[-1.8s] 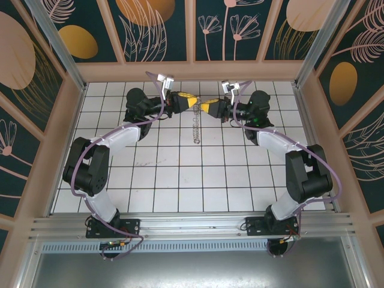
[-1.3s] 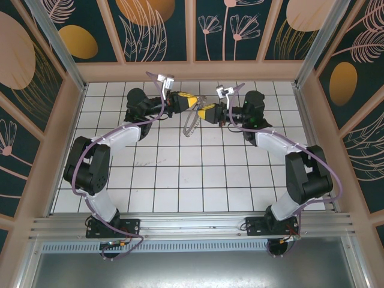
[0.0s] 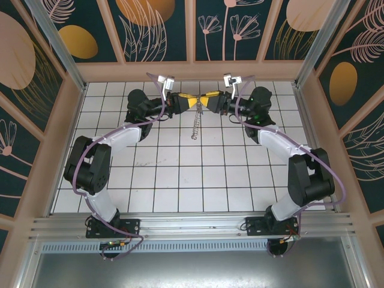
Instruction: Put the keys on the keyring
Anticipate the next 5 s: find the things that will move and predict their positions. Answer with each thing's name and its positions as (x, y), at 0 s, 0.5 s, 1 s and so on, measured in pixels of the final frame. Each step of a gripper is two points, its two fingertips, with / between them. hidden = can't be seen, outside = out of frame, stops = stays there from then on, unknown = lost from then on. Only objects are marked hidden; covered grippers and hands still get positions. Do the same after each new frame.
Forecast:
metal key holder with small rings: (196, 117) (196, 118) (195, 119) (197, 122) (199, 124) (199, 126) (198, 124) (198, 122) (198, 121) stops
blue-headed key: (201, 109) (202, 111) (202, 112) (203, 115) (204, 117) (204, 117) (203, 116) (202, 114) (202, 113) stops
robot's left gripper: (195, 100)/(195, 100) (195, 99)/(195, 99) (195, 100)/(195, 100) (195, 98)/(196, 100) (196, 102)/(198, 105) (198, 105)/(199, 107) (198, 107)/(199, 109) (199, 106)/(199, 107) (198, 106)/(198, 106) stops
robot's right gripper: (201, 98)/(202, 96) (200, 99)/(200, 98) (199, 99)/(199, 99) (203, 101)/(203, 101) (202, 103)/(202, 103) (201, 106)/(201, 106) (201, 104)/(201, 104) (201, 103)/(201, 103) (203, 102)/(204, 101) (215, 106)/(216, 105) (205, 108)/(206, 107)

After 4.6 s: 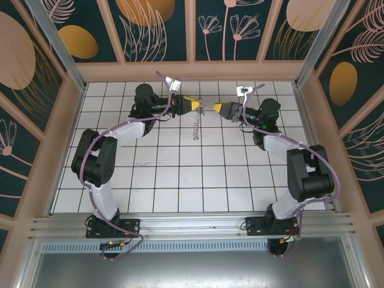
robot's right gripper: (214, 106)/(215, 105) (205, 109)/(205, 108) (204, 108)/(204, 107) (204, 107)/(204, 107) (208, 107)/(208, 107) (204, 105)/(204, 104) (204, 108)/(204, 108) (200, 110)/(200, 110) (209, 114)/(210, 112) (210, 95)/(211, 95) (202, 96)/(203, 97)

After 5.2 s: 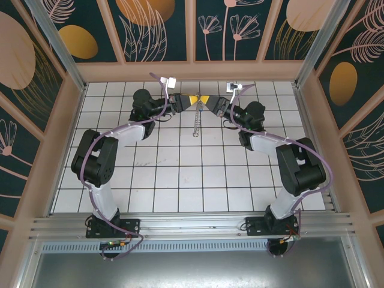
metal key holder with small rings: (197, 115) (197, 113) (195, 112) (193, 111) (195, 113) (197, 115) (196, 114) (198, 116) (208, 110) (196, 122) (195, 121)
blue-headed key: (201, 107) (200, 106) (199, 105) (197, 104) (198, 106) (200, 107) (199, 107) (200, 110) (209, 106) (204, 117) (202, 115)
robot's right gripper: (202, 97)/(202, 97) (200, 97)/(201, 97) (199, 96)/(199, 96) (198, 95)/(198, 95) (199, 93)/(200, 94) (199, 96)/(200, 97) (199, 99)/(199, 99) (201, 98)/(201, 98) (209, 98)/(209, 98) (202, 107)/(202, 107) (201, 105)/(201, 105)

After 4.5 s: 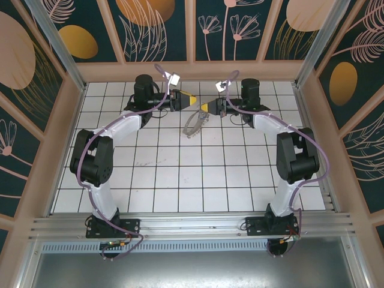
blue-headed key: (204, 117) (202, 115) (200, 112) (200, 112) (201, 113) (199, 111) (198, 111) (200, 112) (199, 111) stops
robot's right gripper: (202, 107)/(202, 107) (201, 105)/(201, 105) (200, 102)/(200, 102) (200, 103)/(200, 103) (199, 103)/(200, 103) (198, 102)/(198, 102) (197, 103)/(197, 103) (197, 102)/(197, 102) (197, 102)/(197, 102) (209, 98)/(210, 97) (207, 106)/(209, 104)

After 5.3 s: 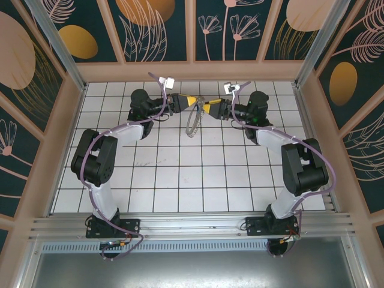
metal key holder with small rings: (195, 116) (194, 117) (192, 115) (186, 114) (200, 116) (195, 115) (196, 114) stops
robot's right gripper: (204, 106)/(205, 104) (200, 104)/(201, 103) (199, 104)/(199, 104) (193, 104)/(193, 104) (212, 98)/(213, 98) (221, 88)/(218, 93) (221, 87)/(219, 92) (212, 90)/(212, 93) (204, 94)/(204, 94) (200, 96)/(201, 97) (198, 95)/(198, 95)

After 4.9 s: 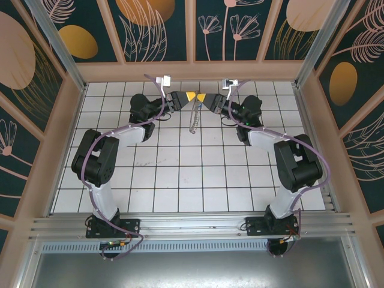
metal key holder with small rings: (195, 112) (195, 113) (194, 113) (193, 115) (204, 113) (203, 116) (198, 120) (197, 119) (198, 118) stops
blue-headed key: (199, 105) (197, 105) (198, 105) (198, 106) (207, 106) (206, 107) (200, 109) (200, 109) (201, 108) stops
robot's left gripper: (194, 94)/(194, 94) (193, 93)/(193, 93) (193, 93)/(193, 93) (193, 94)/(193, 94) (190, 92)/(191, 93) (193, 96)/(193, 98) (195, 98)/(196, 100) stops
robot's right gripper: (198, 95)/(199, 96) (198, 96)/(198, 96) (197, 95)/(197, 95) (197, 96)/(197, 96) (206, 97)/(206, 97) (199, 101)/(199, 101) (198, 102)/(198, 102) (198, 100)/(198, 100) (198, 99)/(198, 99) (201, 100)/(201, 98) (211, 101)/(213, 99)

